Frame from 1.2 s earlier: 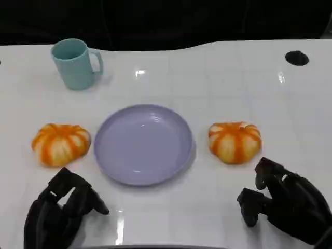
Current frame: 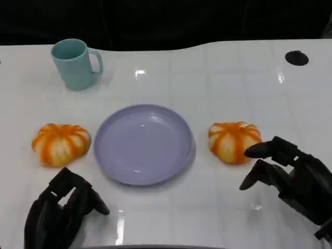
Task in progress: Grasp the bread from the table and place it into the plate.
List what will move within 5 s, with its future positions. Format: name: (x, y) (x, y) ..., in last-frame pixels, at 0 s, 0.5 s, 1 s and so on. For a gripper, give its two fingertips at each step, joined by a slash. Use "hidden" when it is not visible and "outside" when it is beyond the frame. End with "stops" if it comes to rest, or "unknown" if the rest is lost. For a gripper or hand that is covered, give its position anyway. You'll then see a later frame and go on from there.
orange striped bread roll: (235, 142) (235, 142) (235, 142) (235, 142) (235, 142) (235, 142) (235, 142) (233, 143) (232, 144) (222, 130) (204, 106)
right gripper: (241, 188)/(245, 153) (253, 171)/(248, 132) (266, 185)/(246, 129) (256, 170)/(231, 120) (257, 164)/(227, 119) (252, 164)/(221, 122) (242, 166)/(211, 128) (232, 166)/(205, 134) (226, 166)/(205, 140) (214, 153)/(197, 128) (196, 132)/(182, 104)

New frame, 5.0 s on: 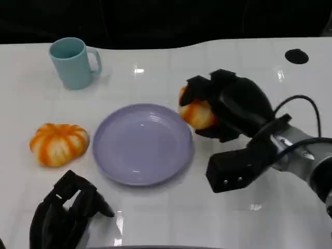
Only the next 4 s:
orange striped bread roll: (204, 106) (167, 113) (142, 133) (141, 143) (141, 154) (141, 158) stops
right gripper: (196, 132)/(182, 104) (162, 138)/(143, 111) (141, 157)/(116, 130) (151, 156)/(123, 120) (161, 155)/(130, 110) (182, 166)/(159, 120) (209, 184)/(204, 144) (236, 201)/(244, 163) (257, 212)/(271, 174)

